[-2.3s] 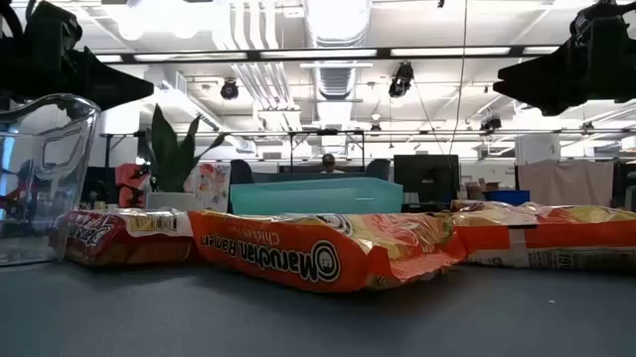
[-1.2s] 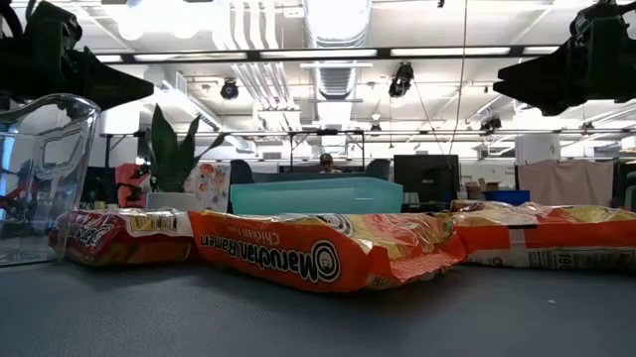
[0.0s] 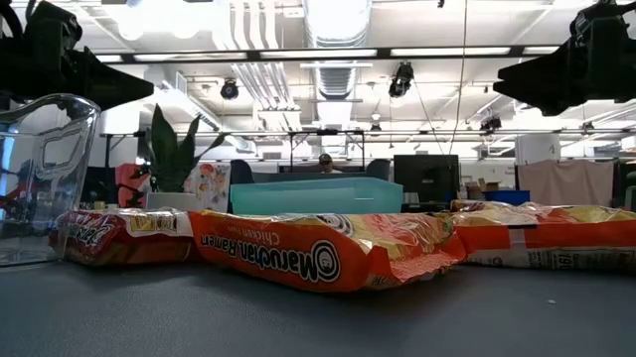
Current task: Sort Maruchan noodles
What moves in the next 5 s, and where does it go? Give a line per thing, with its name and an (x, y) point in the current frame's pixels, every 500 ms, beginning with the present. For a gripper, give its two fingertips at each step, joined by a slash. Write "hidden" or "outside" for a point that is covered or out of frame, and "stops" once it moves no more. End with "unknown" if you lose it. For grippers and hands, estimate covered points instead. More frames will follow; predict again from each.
robot's left gripper: (154, 92)/(153, 90) (149, 45)/(148, 40) (142, 16)/(139, 9) outside (188, 42)/(191, 37) (173, 116)/(177, 115) (186, 138)/(188, 137) (182, 151)/(188, 150) (187, 185)/(190, 188) (183, 199)/(188, 202) (185, 208)/(193, 215)
robot's right gripper: (495, 95)/(491, 102) (493, 65)/(490, 91) (477, 23)/(479, 50) (466, 19)/(476, 37) (469, 22)/(483, 36) (469, 24)/(483, 36) (469, 25)/(482, 34) (469, 30)/(483, 41) stops

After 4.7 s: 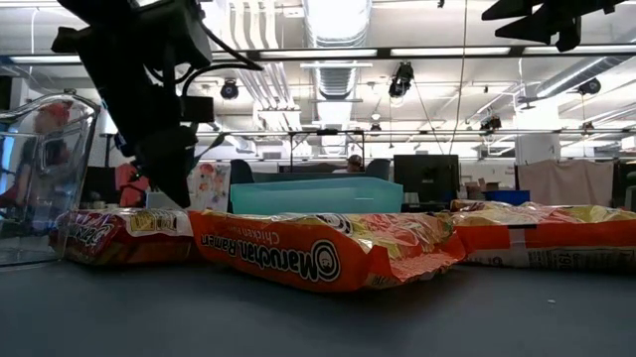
blue and yellow ramen packet: hidden hidden hidden (171, 202) (193, 132) (142, 26) (41, 15) (17, 58) (13, 107) (13, 152) (24, 173)
robot's left gripper: (180, 203)/(186, 207) (182, 219)/(190, 228) (179, 225)/(183, 230) (188, 198)/(188, 198) (220, 104)/(220, 104) outside outside outside outside outside (6, 87)/(6, 87)

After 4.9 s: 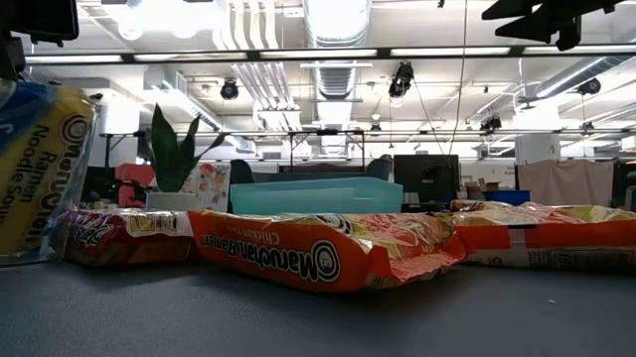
blue and yellow ramen packet: (26, 171) (18, 180) (2, 232) stops
clear plastic bin: (34, 180) (33, 180) (20, 190) stops
robot's left gripper: (5, 86)/(5, 86) (7, 109)/(2, 97) outside outside outside (196, 13)/(196, 13) (231, 3)/(231, 3) (211, 21)/(211, 21) (199, 41)/(199, 41) (199, 44)/(199, 44) (211, 35)/(211, 35)
robot's right gripper: (469, 30)/(483, 40) (469, 30)/(483, 40) (469, 30)/(483, 40) (469, 30)/(483, 40) (468, 25)/(481, 38) outside/(460, 21) (419, 12)/(421, 45) (445, 64)/(464, 84) (485, 97)/(505, 108) (548, 128)/(573, 133) (572, 137)/(602, 138)

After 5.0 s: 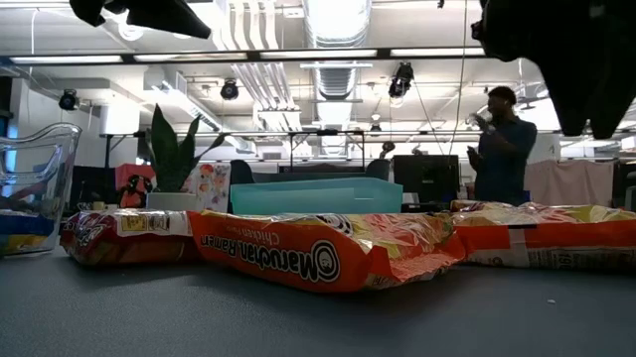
robot's left gripper: (211, 35)/(211, 35) (213, 41)/(213, 41) (213, 40)/(213, 40) (228, 17)/(228, 17) outside outside (455, 85)/(455, 85) (488, 95)/(490, 95) (509, 148)/(534, 152) (486, 170)/(518, 178) (489, 173)/(522, 181)
robot's right gripper: (572, 137)/(602, 138) (566, 143)/(595, 144) (567, 195)/(600, 206) (592, 192)/(632, 221) (604, 197)/(634, 225) (608, 160)/(621, 194) outside (623, 137)/(632, 175) (624, 148)/(634, 193) (634, 153)/outside (633, 157)/outside

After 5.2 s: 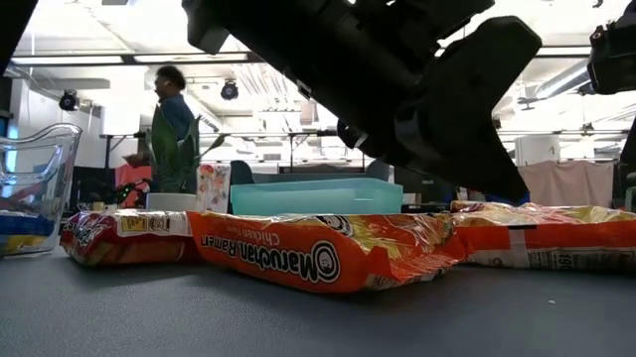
orange chicken ramen packet: (553, 238) (553, 237) (554, 237) (555, 236) (555, 237) (553, 230) (550, 219) (546, 215) (542, 211) (515, 194) (507, 189)
robot's left gripper: (485, 182)/(518, 190) (470, 216)/(500, 230) (462, 245)/(491, 264) (460, 247)/(489, 267) (461, 248)/(489, 268) (462, 248)/(491, 268) (461, 242)/(490, 261) (461, 221)/(488, 238) (459, 197)/(484, 212) (439, 101)/(454, 101) (413, 94)/(424, 63)
robot's right gripper: (632, 167)/outside (606, 181)/(627, 212) (593, 188)/(615, 220) (557, 193)/(579, 227) (546, 191)/(567, 226) (545, 217)/(563, 251) (546, 183)/(553, 214) (544, 181)/(551, 211) (543, 177)/(547, 199) (524, 157)/(520, 172) (518, 156)/(506, 162)

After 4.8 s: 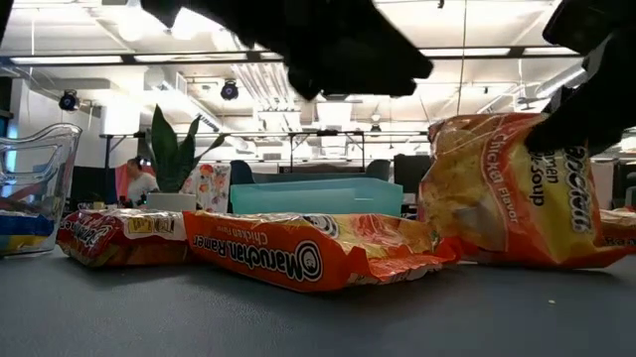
orange chicken ramen packet: (512, 189) (501, 189) (489, 181) (487, 178) (487, 173) (444, 88) (343, 92) (312, 124) (300, 155) (295, 167) (294, 169)
robot's left gripper: (413, 88)/(426, 71) (411, 134)/(431, 102) (431, 129)/(449, 95) (439, 128)/(450, 110) (444, 117)/(444, 116) (420, 9)/(420, 9) (332, 44)/(332, 44) (315, 87)/(315, 87) (309, 121)/(309, 121) (302, 130)/(302, 130) (296, 136)/(298, 136)
robot's right gripper: (524, 149)/(514, 159) (514, 158)/(501, 162) (508, 144)/(491, 141) (497, 118)/(481, 118) (494, 99)/(480, 105) outside outside outside outside stops

